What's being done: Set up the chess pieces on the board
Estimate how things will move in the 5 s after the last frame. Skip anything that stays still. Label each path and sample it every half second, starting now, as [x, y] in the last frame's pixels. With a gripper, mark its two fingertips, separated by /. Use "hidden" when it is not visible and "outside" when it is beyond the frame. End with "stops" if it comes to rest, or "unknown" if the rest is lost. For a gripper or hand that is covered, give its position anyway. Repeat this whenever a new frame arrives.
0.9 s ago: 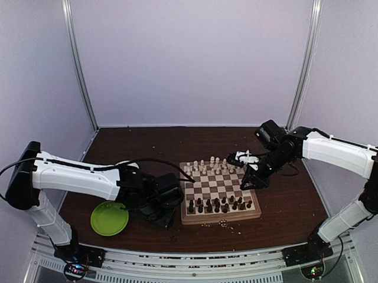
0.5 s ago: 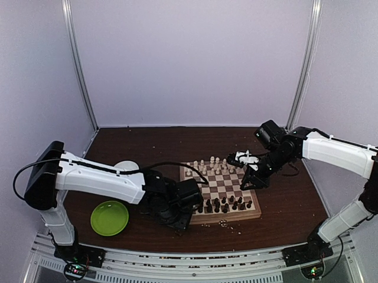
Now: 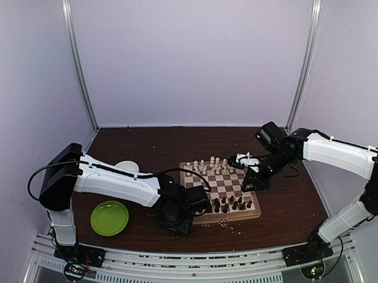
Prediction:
dark chess pawn: [173, 238] hidden hidden hidden hidden hidden hidden [206, 200] [206, 200] [207, 200] [222, 183]
robot's left gripper: [171, 225]/[185, 230] [164, 231]/[178, 237] [157, 236]/[172, 242] [157, 242]/[168, 246] [158, 243]/[163, 245] [164, 231]/[166, 233] [191, 204]/[194, 206] [200, 201]/[203, 204] [203, 201]/[206, 203] [204, 201]/[207, 203] [180, 177]/[195, 190]
robot's right gripper: [242, 190]/[243, 184] [242, 191]/[243, 185] [242, 191]/[244, 185] [243, 191]/[244, 185] [243, 191]/[244, 185] [240, 185]/[241, 180] [222, 188]/[222, 186] [212, 199]/[212, 198] [207, 198]/[208, 197] [206, 200]/[206, 199] [223, 181]/[224, 180]

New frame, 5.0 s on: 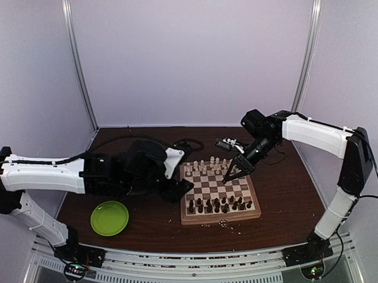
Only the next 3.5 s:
dark chess pawn: [224, 182] hidden hidden hidden [247, 199] stops
robot's left gripper: [177, 171]/[192, 185] [140, 124]/[158, 135] [129, 133]/[146, 143] [129, 132]/[146, 142] [129, 132]/[146, 142] [129, 132]/[146, 142] [118, 113]/[142, 124] [88, 123]/[113, 126]
robot's right gripper: [226, 180]/[226, 179] [250, 183]/[251, 181] [252, 190]/[252, 188] [247, 198]/[248, 195] [247, 199]/[248, 196] [245, 194]/[247, 188] [268, 143]/[276, 134] [280, 144]/[302, 139]

